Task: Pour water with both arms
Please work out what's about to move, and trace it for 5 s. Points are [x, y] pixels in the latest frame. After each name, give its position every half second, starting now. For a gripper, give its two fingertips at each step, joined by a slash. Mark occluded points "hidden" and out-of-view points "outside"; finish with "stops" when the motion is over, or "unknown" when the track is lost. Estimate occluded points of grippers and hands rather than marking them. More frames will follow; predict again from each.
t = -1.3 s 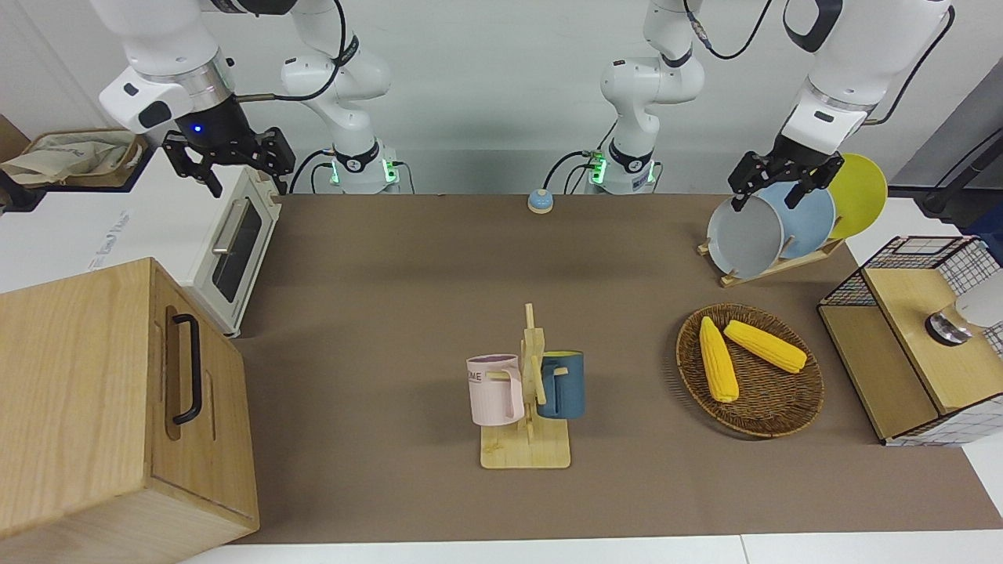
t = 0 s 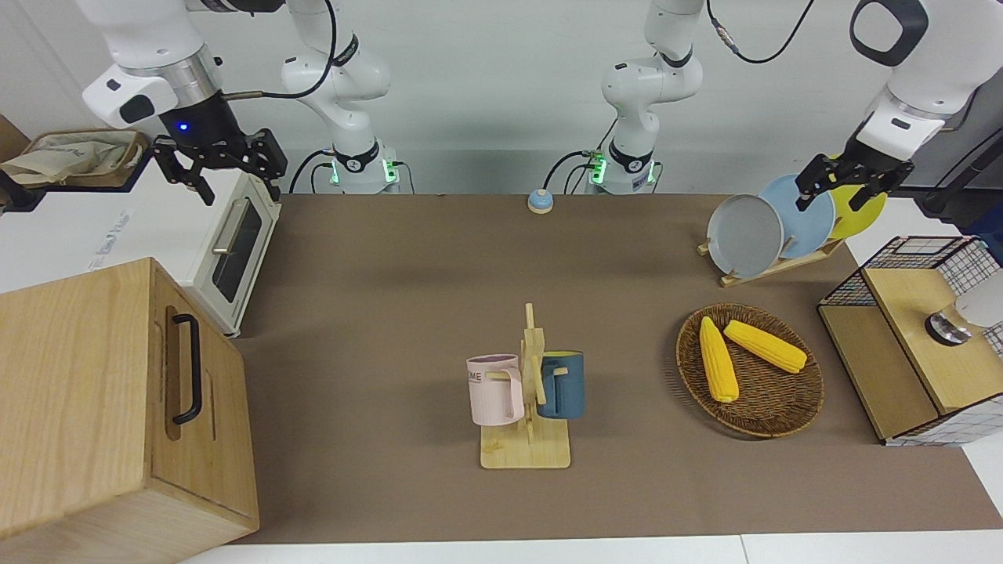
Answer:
left gripper: [210, 204]/[276, 199] [265, 228]/[328, 216] [320, 253]/[379, 232] [373, 278]/[429, 249] [395, 307]/[445, 278] [417, 337]/[461, 307] [434, 361]/[475, 330] [440, 370]/[480, 342] [446, 379]/[485, 353] [451, 382]/[481, 360] [464, 378]/[488, 359]
right gripper: [801, 208]/[856, 208] [848, 217]/[899, 215] [896, 227]/[943, 222] [941, 237]/[984, 230] [953, 259]/[988, 250] [965, 282]/[991, 270] [973, 300]/[993, 286] [972, 305]/[992, 289] [972, 310]/[991, 293] [977, 315]/[990, 294] [978, 315]/[990, 295]

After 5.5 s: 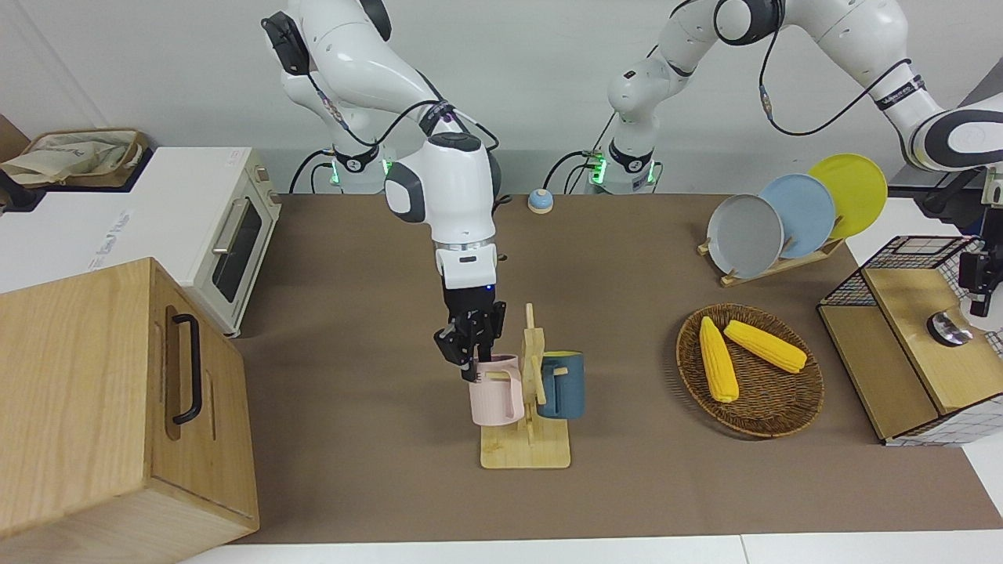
pink mug: [495, 390] [497, 389] [494, 387] [494, 386] [494, 385] [494, 384] [486, 386] [476, 388] [445, 391] [400, 380] [364, 345]
white bottle with silver cap: [978, 310] [978, 310] [978, 310] [979, 309] [980, 308] [981, 307] [983, 300] [985, 288] [985, 272] [977, 255] [959, 229]
left gripper: [472, 379]/[481, 368] [473, 381]/[480, 370] [468, 383]/[475, 371] [467, 383]/[473, 371] [467, 383]/[473, 370] [467, 382]/[473, 370] [459, 384]/[466, 372] [447, 387]/[455, 374] [417, 389]/[424, 377] [371, 377]/[378, 366] [334, 342]/[342, 331]
right gripper: [978, 315]/[990, 295] [978, 315]/[990, 295] [978, 315]/[990, 295] [979, 314]/[992, 294] [981, 314]/[993, 294] [983, 313]/[995, 293] [987, 304]/[999, 285] [992, 290]/[1001, 272] [994, 273]/[1001, 255] [985, 258]/[997, 239] [964, 232]/[984, 215]

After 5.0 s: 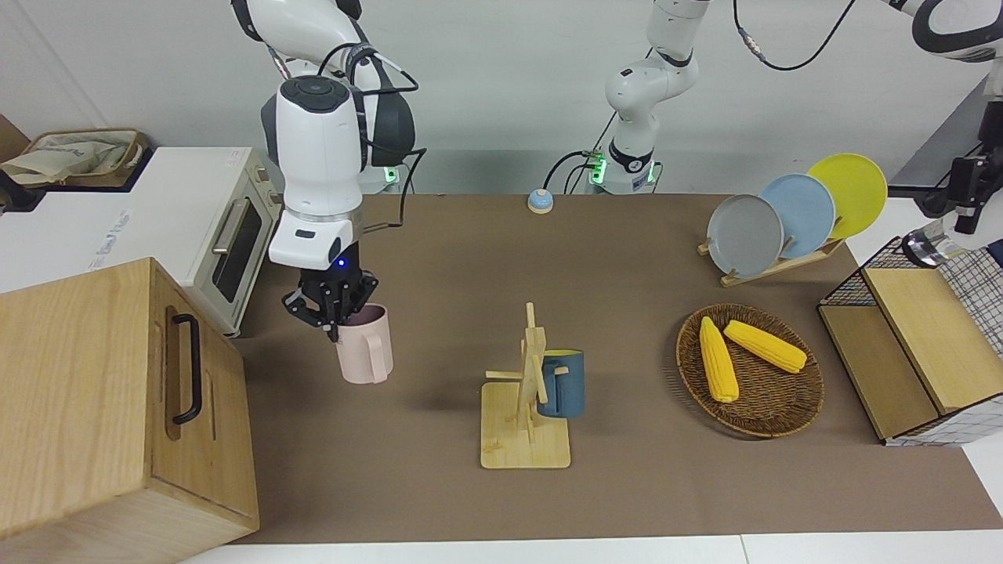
pink mug: [364, 345] [375, 298] [402, 256] [455, 224] [525, 206] [577, 229] [605, 250] [615, 267] [624, 282] [629, 285] [632, 287]
white bottle with silver cap: [959, 229] [926, 217] [880, 211] [820, 210] [786, 200] [759, 199] [743, 200] [738, 202] [733, 204] stops
left gripper: [334, 342]/[342, 331] [346, 293]/[353, 283] [372, 250]/[381, 241] [427, 218]/[436, 211] [501, 198]/[509, 190] [555, 219]/[564, 212] [584, 241]/[594, 235] [595, 258]/[605, 252] [604, 272]/[616, 266] [596, 272]/[627, 267] [568, 263]/[611, 259]
right gripper: [964, 232]/[984, 215] [911, 228]/[951, 208] [854, 226]/[905, 205] [797, 224]/[845, 206] [764, 213]/[810, 197] [738, 211]/[781, 197] [723, 212]/[765, 198] [718, 214]/[759, 199] [713, 215]/[754, 201] stops

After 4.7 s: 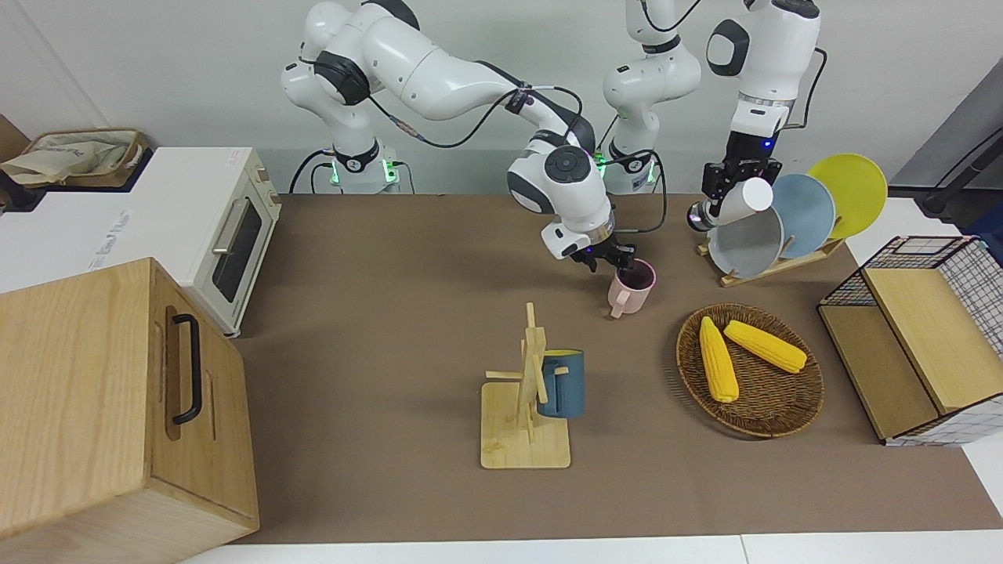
white bottle with silver cap: [733, 204] [719, 205] [703, 205] [678, 207] [656, 209] [651, 217] [646, 225] [644, 232] [643, 239] stops
left gripper: [592, 271]/[632, 268] [547, 257]/[594, 252] [494, 246]/[548, 240] [389, 260]/[446, 252] [293, 271]/[354, 262] [257, 257]/[321, 251] [221, 243]/[288, 239] [220, 239]/[288, 235] [232, 239]/[299, 232] stops
right gripper: [713, 215]/[754, 201] [699, 215]/[740, 201] [683, 215]/[725, 202] [657, 216]/[700, 206] [634, 219]/[678, 209] [627, 224]/[673, 216] [621, 230]/[667, 224] [620, 234]/[665, 229] stops

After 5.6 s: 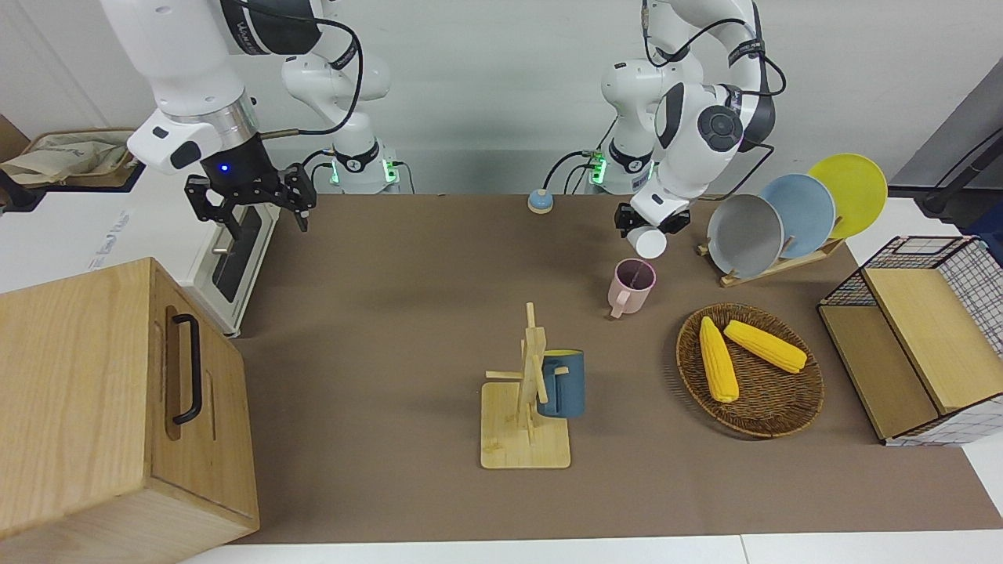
white bottle with silver cap: [646, 240] [647, 238] [648, 237] [649, 236] [648, 231] [656, 222] [670, 211] [719, 198] [801, 188] [908, 188] [975, 226]
right gripper: [624, 235]/[666, 235] [625, 233]/[668, 233] [625, 233]/[669, 232] [625, 232]/[669, 231] [623, 232]/[669, 227] [632, 227]/[678, 219] [648, 219]/[692, 208] [699, 209]/[743, 194] [780, 201]/[826, 181] [883, 204]/[933, 180] [977, 230]/[997, 211]

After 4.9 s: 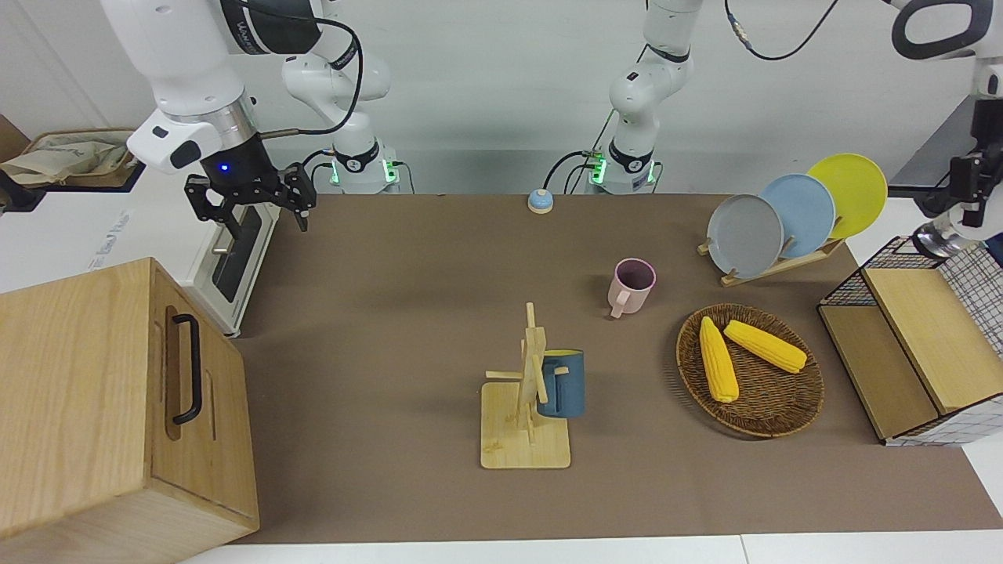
white bottle with silver cap: [968, 221] [986, 255] [993, 286] [982, 307] stops
right gripper: [970, 224]/[992, 205] [990, 255]/[1001, 238] [997, 282]/[1001, 266] [984, 307]/[996, 290] [978, 312]/[990, 293] [975, 310]/[994, 293] [972, 302]/[994, 286] [961, 274]/[993, 262] [937, 234]/[982, 228] [909, 224]/[963, 222] [889, 216]/[950, 218]

